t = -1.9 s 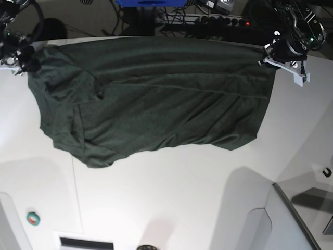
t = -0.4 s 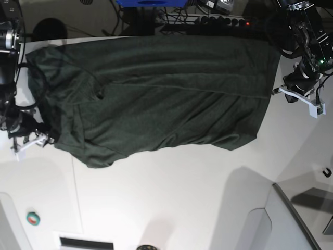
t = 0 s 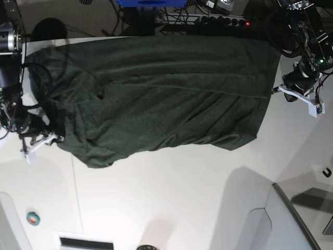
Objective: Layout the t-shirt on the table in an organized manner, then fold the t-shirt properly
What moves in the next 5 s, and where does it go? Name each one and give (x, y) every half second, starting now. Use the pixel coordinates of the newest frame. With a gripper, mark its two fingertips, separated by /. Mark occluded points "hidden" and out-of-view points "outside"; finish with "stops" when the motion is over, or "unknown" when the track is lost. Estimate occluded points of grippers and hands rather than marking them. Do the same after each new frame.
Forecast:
dark green t-shirt: (151, 94) (152, 94) (155, 93) (157, 92) (160, 91) (160, 91) (160, 91) (161, 90) (164, 86) stops
robot's left gripper: (288, 98)/(288, 99) (285, 95)/(285, 95) (288, 93)/(288, 93) (288, 93)/(288, 93) (288, 94)/(288, 94) (284, 92)/(284, 92) (295, 86)/(295, 86) (295, 86)/(295, 86) (295, 87)/(295, 87) (295, 87)/(295, 87) (293, 82)/(293, 82)
robot's right gripper: (63, 140)/(56, 137) (60, 141)/(59, 141) (74, 132)/(73, 132) (69, 110)/(68, 110) (81, 85)/(73, 86) (88, 148)/(77, 148) (99, 146)/(86, 148) (107, 145)/(107, 145) (134, 99)/(133, 100) (140, 82)/(125, 91) (128, 122)/(114, 126)

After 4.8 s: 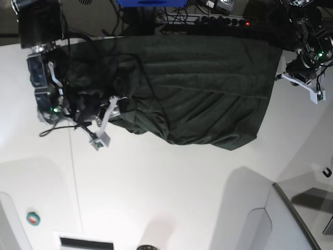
dark green t-shirt: (163, 85) (163, 85) (163, 85) (163, 85) (162, 87) (160, 91) (159, 92) (159, 93) (158, 93) (157, 94) (155, 95)
robot's left gripper: (293, 82)/(293, 82) (293, 82)/(293, 82) (293, 83)/(293, 83) (293, 83)/(293, 83) (294, 83)/(294, 83) (294, 83)/(294, 83) (294, 83)/(294, 83) (294, 83)/(294, 83) (294, 83)/(294, 83) (297, 84)/(297, 84) (298, 96)/(298, 96)
robot's right gripper: (129, 110)/(115, 115) (121, 130)/(107, 132) (117, 128)/(103, 129) (117, 123)/(117, 123) (105, 150)/(104, 150) (73, 182)/(73, 182) (78, 200)/(70, 199) (73, 166)/(66, 163) (100, 140)/(99, 140) (78, 162)/(77, 162) (75, 179)/(74, 179)

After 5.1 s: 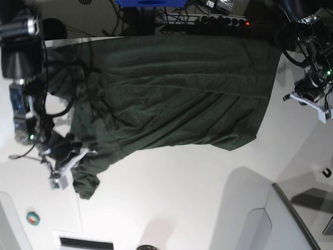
dark green t-shirt: (155, 95) (155, 95) (155, 95) (156, 95) (159, 91) (160, 90) (159, 90) (159, 90) (160, 91) (161, 87) (161, 86)
robot's left gripper: (300, 101)/(300, 101) (272, 111)/(272, 111) (297, 92)/(297, 92) (299, 89)/(299, 89) (299, 91)/(299, 91) (297, 87)/(297, 87) (297, 83)/(297, 83) stops
robot's right gripper: (88, 171)/(87, 171) (72, 182)/(56, 172) (96, 170)/(79, 164) (92, 167)/(91, 167) (122, 141)/(121, 141) (127, 142)/(107, 146) (104, 171)/(88, 167) (103, 160)/(102, 160) (111, 181)/(110, 181) (177, 100)/(176, 101) (177, 67)/(165, 78)

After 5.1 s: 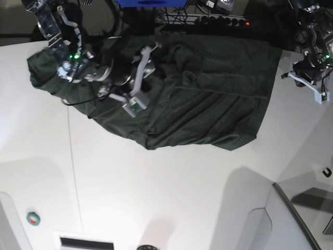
dark green t-shirt: (161, 86) (161, 86) (161, 86) (162, 86) (162, 86) (162, 86) (162, 86) (162, 86) (162, 86) (154, 92) (153, 97)
robot's left gripper: (299, 83)/(299, 83) outside outside outside (331, 49)/(331, 49) (316, 58)/(316, 58) (255, 84)/(255, 84) (255, 82)/(255, 82) (260, 80)/(260, 80) (261, 80)/(261, 80) (265, 80)/(265, 80)
robot's right gripper: (169, 76)/(156, 86) (185, 74)/(174, 85) (203, 68)/(192, 78) (225, 86)/(224, 87) (258, 74)/(254, 80) (116, 121)/(108, 123) (95, 97)/(81, 99) (105, 89)/(90, 94) (83, 120)/(82, 121) (62, 153)/(61, 154) (58, 159)/(44, 162)

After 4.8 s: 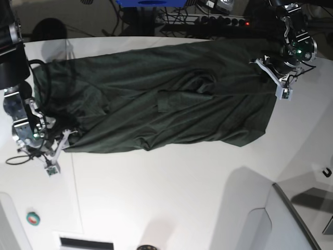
dark green t-shirt: (153, 96) (153, 97) (153, 98) (152, 100) (152, 100) (153, 101) (150, 105) stops
robot's left gripper: (263, 79)/(263, 79) (267, 85)/(267, 85) (262, 82)/(262, 82) (264, 98)/(264, 98) (260, 102)/(260, 102) (262, 108)/(262, 108) (261, 110)/(261, 110) (261, 121)/(261, 121) (267, 148)/(259, 149) (275, 158)/(264, 149) (260, 160)/(255, 145)
robot's right gripper: (68, 149)/(54, 153) (66, 131)/(66, 131) (50, 135)/(49, 135) (46, 135)/(46, 135) (52, 147)/(52, 147) (63, 143)/(63, 143) (42, 138)/(42, 138) (58, 159)/(49, 159) (54, 162)/(43, 161) stops

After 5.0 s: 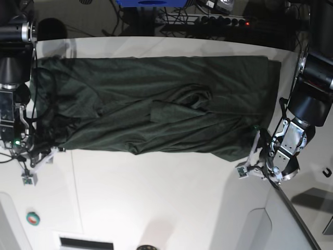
robot's left gripper: (260, 160)/(255, 145) (255, 157)/(249, 144) (252, 151)/(246, 138) (250, 149)/(247, 141) (248, 140)/(248, 140) (248, 149)/(248, 148) (256, 158)/(255, 158) (258, 134)/(258, 134) stops
robot's right gripper: (54, 162)/(43, 161) (55, 161)/(44, 160) (55, 162)/(44, 161) (55, 162)/(44, 161) (55, 162)/(44, 161) (55, 161)/(44, 161) (56, 162)/(44, 161) (69, 155)/(54, 155) (67, 147)/(52, 146) (67, 151)/(52, 152) (60, 129)/(60, 129)

